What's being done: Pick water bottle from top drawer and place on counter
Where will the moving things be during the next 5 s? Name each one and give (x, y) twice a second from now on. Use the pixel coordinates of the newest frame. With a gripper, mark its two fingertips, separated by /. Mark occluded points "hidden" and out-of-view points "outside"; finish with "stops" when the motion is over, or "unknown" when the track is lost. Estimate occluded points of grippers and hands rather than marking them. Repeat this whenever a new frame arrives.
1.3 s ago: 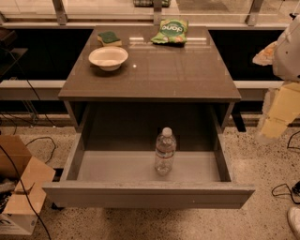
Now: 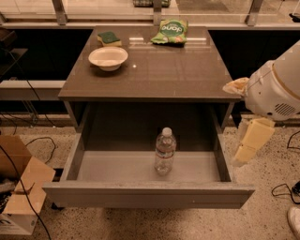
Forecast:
clear plastic water bottle: (165, 152) (165, 152) (165, 152) (165, 152) (165, 150) (166, 148) (167, 146) (171, 142) (169, 138) (164, 135) (159, 133)
robot gripper: (237, 165)/(224, 89) (221, 166)/(210, 97) (205, 168)/(196, 105) (185, 170)/(178, 112) (174, 163)/(169, 118) (168, 153)/(165, 123) (163, 143)/(160, 127) (165, 139)/(162, 125) (164, 135)/(161, 122) (161, 130)/(158, 117) (158, 126)/(155, 113)

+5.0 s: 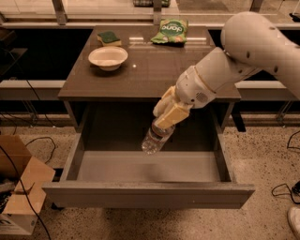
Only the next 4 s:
clear plastic water bottle: (159, 133) (153, 103) (147, 74) (142, 56) (140, 61) (139, 64) (132, 70) (120, 74) (112, 72)
robot gripper: (158, 126)/(155, 113) (151, 92)/(150, 81) (145, 59)/(146, 49) (140, 40)/(142, 31) (139, 49)/(142, 41) (139, 56)/(140, 50) (141, 59)/(142, 55) (146, 63)/(146, 60) (146, 67)/(145, 63)

